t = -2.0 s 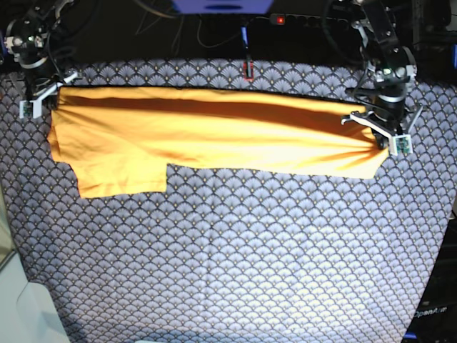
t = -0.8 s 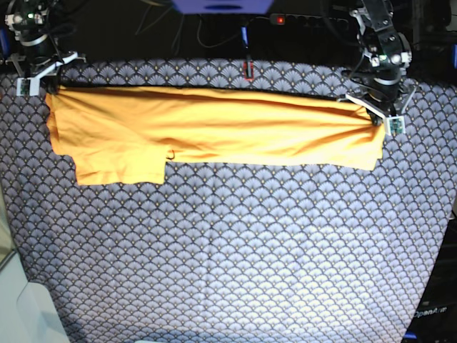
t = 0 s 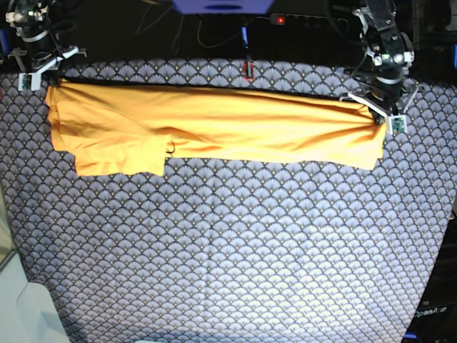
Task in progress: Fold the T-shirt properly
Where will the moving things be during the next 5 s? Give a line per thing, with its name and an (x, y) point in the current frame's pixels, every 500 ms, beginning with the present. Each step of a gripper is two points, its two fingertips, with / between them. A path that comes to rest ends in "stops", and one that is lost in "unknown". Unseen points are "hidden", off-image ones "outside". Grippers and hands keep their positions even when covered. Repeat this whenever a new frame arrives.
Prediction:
robot's left gripper: (378, 122)/(377, 122) (376, 115)/(375, 115) (388, 114)/(367, 116) (399, 119)/(364, 123) (402, 125)/(367, 129) (403, 126)/(368, 130) (396, 129)/(360, 129) (394, 127)/(359, 128) stops
robot's right gripper: (58, 84)/(57, 84) (58, 84)/(57, 84) (58, 84)/(57, 84) (58, 85)/(57, 85) (60, 79)/(58, 79) (52, 77)/(35, 76) (43, 110)/(26, 110) (63, 170)/(45, 176) (83, 169)/(66, 175) (91, 167)/(78, 172) (80, 176)/(79, 176)

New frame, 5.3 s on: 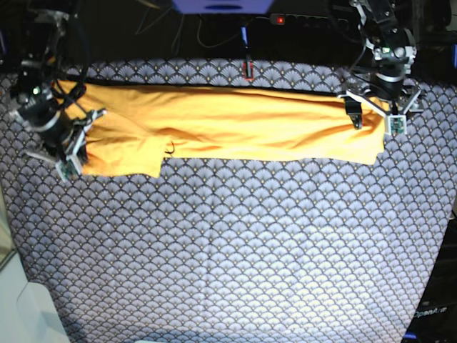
robot's left gripper: (392, 127)/(357, 128) (392, 126)/(357, 127) (392, 124)/(356, 124) (402, 119)/(367, 120) (402, 119)/(367, 121) (402, 120)/(367, 122) (402, 120)/(367, 122) (398, 116)/(363, 118) (398, 118)/(363, 120) (397, 119)/(363, 121) (396, 122)/(362, 124)
robot's right gripper: (86, 162)/(85, 162) (82, 132)/(81, 133) (76, 115)/(75, 115) (82, 95)/(81, 95) (87, 83)/(85, 84) (87, 84)/(86, 84) (83, 89)/(69, 93) (63, 97)/(42, 102) (65, 98)/(44, 103) (72, 97)/(51, 103) (72, 101)/(51, 107)

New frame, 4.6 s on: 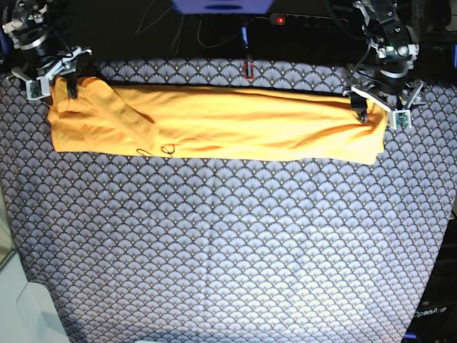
robot's left gripper: (397, 119)/(363, 121) (396, 122)/(362, 124) (397, 122)/(362, 125) (396, 121)/(362, 124) (400, 123)/(366, 125) (401, 120)/(368, 122) (391, 132)/(356, 129) (396, 135)/(363, 134) (388, 132)/(356, 133) (367, 132)/(365, 132) (378, 146)/(376, 145)
robot's right gripper: (76, 96)/(55, 102) (68, 103)/(47, 109) (47, 130)/(28, 136) (56, 133)/(39, 139) (69, 125)/(52, 130) (76, 126)/(60, 129) stops

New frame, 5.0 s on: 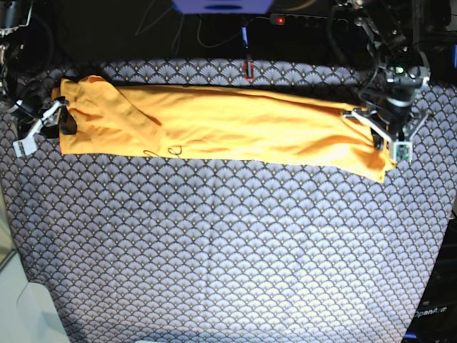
yellow T-shirt: (218, 124) (189, 123) (183, 123) (180, 123) (176, 122) (173, 122) stops
robot's left gripper: (378, 146)/(376, 145) (308, 155)/(305, 154) (266, 157)/(264, 156) (242, 150)/(239, 149) (216, 135)/(213, 135) (212, 137)/(209, 137) (201, 136)/(195, 134) (207, 141)/(168, 132) (202, 144)/(197, 143) (253, 145)/(253, 145) (258, 130)/(258, 130)
robot's right gripper: (77, 128)/(61, 131) (77, 128)/(61, 131) (77, 128)/(62, 131) (78, 128)/(62, 131) (80, 130)/(64, 133) (80, 130)/(64, 133) (80, 130)/(64, 133) (80, 130)/(64, 133) (80, 130)/(64, 133) (80, 130)/(64, 133) (69, 134)/(52, 138)

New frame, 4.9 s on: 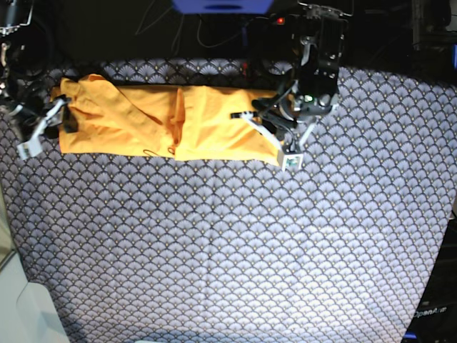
yellow T-shirt: (171, 121) (171, 121) (171, 121) (171, 121) (171, 121) (171, 121) (173, 121) (173, 121) (175, 122) (182, 124) (180, 123)
robot's left gripper: (258, 129)/(258, 129) (258, 130)/(258, 130) (258, 133)/(258, 133) (258, 133)/(258, 133) (259, 142)/(259, 142) (259, 138)/(259, 138) (259, 139)/(259, 139) (259, 144)/(259, 144) (286, 162)/(286, 162) (306, 159)/(306, 159) (306, 158)/(306, 158)
robot's right gripper: (78, 129)/(62, 134) (46, 136)/(30, 139) (55, 137)/(41, 138) (54, 132)/(43, 130) (69, 126)/(58, 123) (65, 125)/(54, 123) (91, 119)/(79, 119) (90, 119)/(79, 119) (84, 122)/(83, 122) (103, 133)/(100, 134) (104, 131)/(102, 132)

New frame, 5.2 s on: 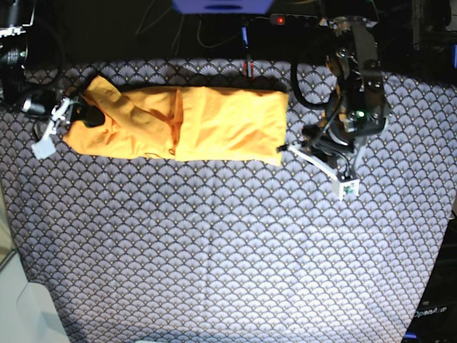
yellow T-shirt: (179, 122) (177, 122) (177, 122) (178, 122) (184, 122) (196, 123) (205, 124) (203, 124) (212, 124) (217, 126) (226, 129)
robot's left gripper: (306, 159)/(306, 159) (306, 157)/(305, 157) (306, 159)/(306, 159) (306, 159)/(306, 159) (306, 159)/(306, 159) (334, 164)/(334, 164) (366, 168)/(366, 168) (368, 168)/(368, 168) (366, 168)/(366, 168) (367, 167)/(367, 167) (388, 166)/(388, 166)
robot's right gripper: (103, 124)/(97, 126) (104, 119)/(92, 121) (104, 119)/(93, 120) (111, 115)/(99, 118) (114, 127)/(113, 127) (140, 133)/(138, 135) (168, 128)/(167, 130) (164, 132)/(162, 133) (188, 128)/(185, 129) (196, 138)/(193, 139) (218, 138)/(215, 140)

